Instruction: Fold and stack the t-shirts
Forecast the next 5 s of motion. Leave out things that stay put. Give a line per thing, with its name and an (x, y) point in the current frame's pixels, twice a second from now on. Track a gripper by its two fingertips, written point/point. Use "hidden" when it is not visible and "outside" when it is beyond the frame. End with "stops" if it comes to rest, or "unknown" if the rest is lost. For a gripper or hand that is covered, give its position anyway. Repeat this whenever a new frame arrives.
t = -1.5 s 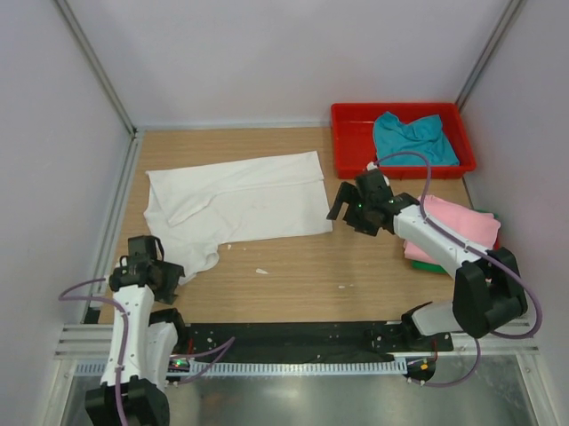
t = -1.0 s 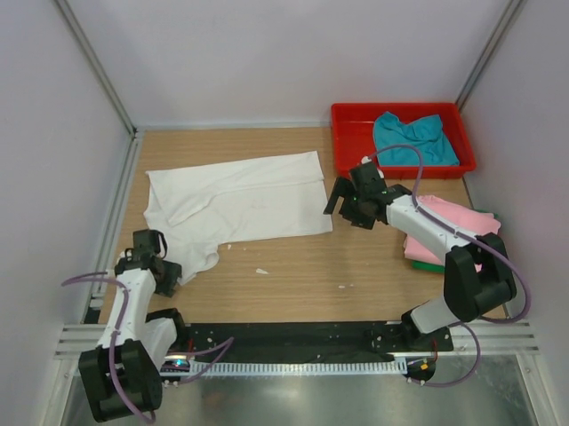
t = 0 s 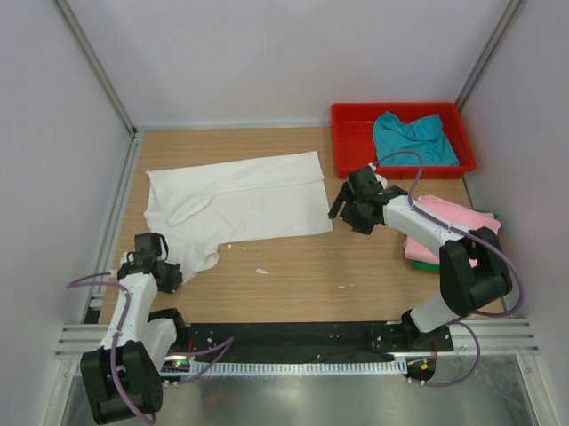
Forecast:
white t-shirt: (233, 203) (233, 203) (233, 203) (233, 203) (233, 202) (235, 197) (237, 193) (238, 190) (239, 188) stops
robot's left gripper: (179, 282)/(179, 282) (179, 282)/(179, 282) (179, 282)/(179, 282) (179, 282)/(179, 282) (167, 257)/(167, 257) (157, 232)/(157, 232) (160, 195)/(160, 195) (167, 175)/(167, 175) (165, 167)/(165, 167) (176, 163)/(176, 163) (174, 159)/(174, 159)
robot's right gripper: (331, 217)/(352, 228) (327, 229)/(341, 236) (328, 229)/(339, 234) (328, 228)/(335, 231) (329, 225)/(329, 225) (321, 205)/(321, 205) (321, 194)/(321, 194) (329, 192)/(329, 192) (327, 187)/(327, 187) (328, 186)/(328, 186) (326, 181)/(326, 181)

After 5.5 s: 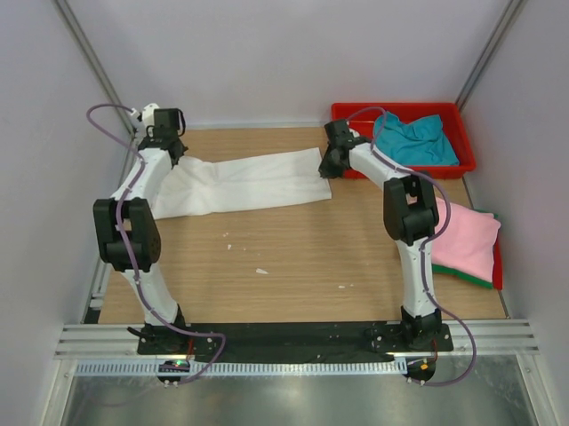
white t-shirt: (239, 183) (240, 184) (240, 184) (240, 184) (239, 184) (239, 187) (240, 192) (241, 197) (243, 199) (246, 200) (250, 201)
robot's left gripper: (171, 153)/(171, 153) (175, 162)/(175, 162) (161, 155)/(185, 142) (177, 174)/(198, 154) (172, 208)/(188, 185) (169, 216)/(182, 192) (162, 205)/(177, 183) (167, 186)/(187, 168) (167, 162)/(183, 139) (181, 190)/(194, 168) (192, 171)/(209, 152)
robot's right gripper: (323, 176)/(323, 176) (320, 173)/(320, 173) (307, 163)/(326, 170) (286, 152)/(310, 154) (273, 184)/(296, 179) (277, 188)/(300, 180) (282, 224)/(305, 215) (272, 224)/(296, 211) (273, 204)/(294, 185) (278, 221)/(296, 203) (282, 230)/(304, 218)

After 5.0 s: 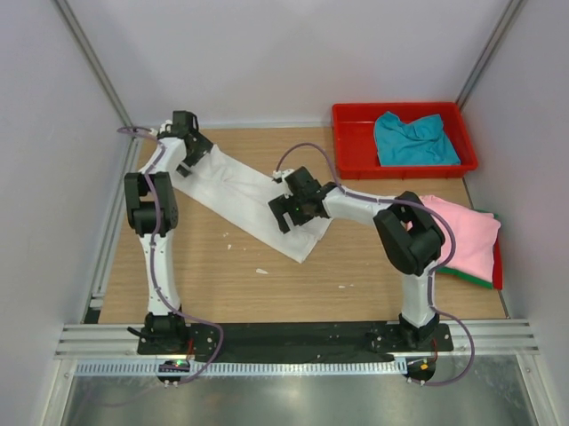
white t-shirt: (249, 201) (255, 210) (259, 220) stops
robot's left gripper: (191, 172)/(208, 153) (218, 162)/(239, 149) (244, 163)/(267, 153) (248, 161)/(272, 153) (210, 131)/(239, 117) (214, 275)/(231, 259) (215, 301)/(227, 288) (221, 308)/(231, 298) (227, 303)/(235, 295) (227, 308)/(234, 302) (231, 306)/(232, 305)
robot's right gripper: (282, 229)/(304, 217) (268, 253)/(292, 245) (251, 287)/(274, 274) (248, 280)/(276, 269) (302, 210)/(332, 214) (317, 277)/(339, 283) (304, 290)/(323, 294) (301, 294)/(317, 298) (300, 292)/(311, 294) (299, 293)/(308, 295) (300, 294)/(304, 295)

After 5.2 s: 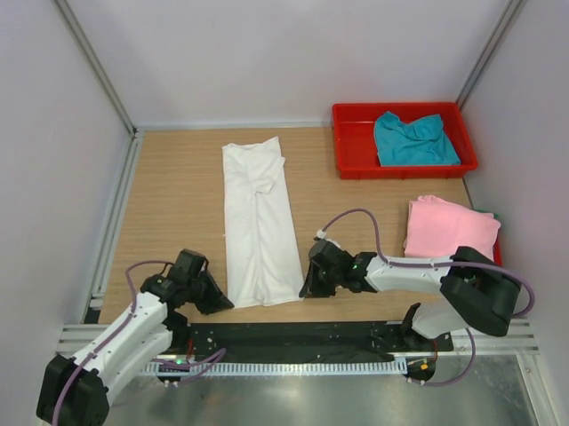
white t-shirt: (260, 224) (260, 222) (258, 210) (256, 199) (258, 192) (258, 188) (258, 185) (257, 181) stops
robot's left gripper: (232, 306)/(232, 306) (233, 290)/(233, 290) (235, 255)/(235, 255) (228, 222)/(228, 222) (229, 206)/(229, 206) (228, 205)/(228, 205) (227, 194)/(228, 194) (227, 187)/(227, 187) (225, 171)/(225, 171) (229, 182)/(229, 182) (227, 182)/(227, 182)
robot's right gripper: (302, 295)/(302, 295) (295, 293)/(295, 293) (288, 258)/(288, 258) (282, 219)/(282, 219) (283, 197)/(283, 197) (286, 197)/(286, 197) (283, 186)/(283, 186) (283, 182)/(283, 182) (282, 174)/(282, 174) (285, 177)/(286, 177) (282, 172)/(282, 172)

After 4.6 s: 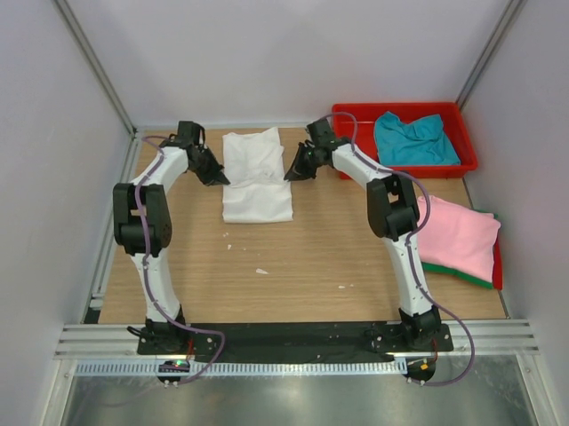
robot's left gripper: (229, 182)/(229, 182) (226, 181)/(226, 181) (215, 178)/(233, 161) (230, 180)/(251, 161) (246, 188)/(269, 174) (249, 165)/(273, 154) (241, 142)/(261, 135) (260, 173)/(260, 173) (264, 169)/(264, 169) (263, 171)/(263, 171) (244, 173)/(270, 164)
robot's right gripper: (286, 179)/(286, 179) (282, 172)/(282, 172) (272, 162)/(287, 170) (282, 142)/(304, 152) (314, 153)/(342, 160) (321, 155)/(350, 162) (320, 158)/(343, 163) (334, 161)/(336, 161) (328, 163)/(357, 167) (326, 166)/(355, 170) (319, 180)/(347, 183)

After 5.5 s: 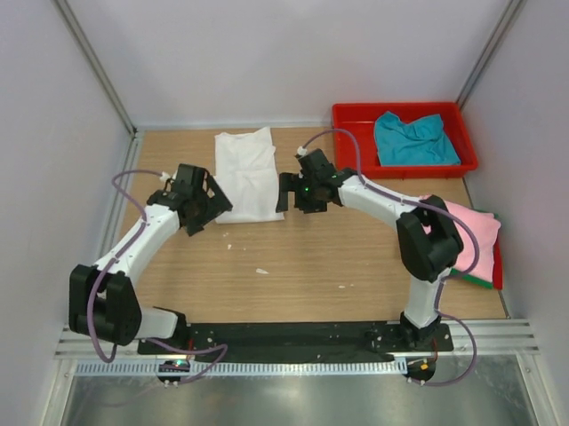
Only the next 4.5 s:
white t-shirt: (247, 177) (246, 177) (246, 177) (258, 201) (273, 226) (281, 236) stops
robot's left gripper: (205, 226)/(229, 208) (211, 229)/(223, 217) (218, 223)/(219, 222) (227, 246)/(227, 246) (232, 285)/(233, 285) (219, 259)/(239, 244) (268, 272)/(293, 274) (252, 301)/(265, 290) stops
robot's right gripper: (278, 210)/(304, 211) (271, 212)/(291, 215) (272, 210)/(283, 213) (292, 235)/(292, 235) (321, 271)/(321, 271) (314, 243)/(343, 246) (341, 244)/(364, 256) (332, 268)/(351, 276) (326, 274)/(342, 280) (327, 276)/(334, 278)

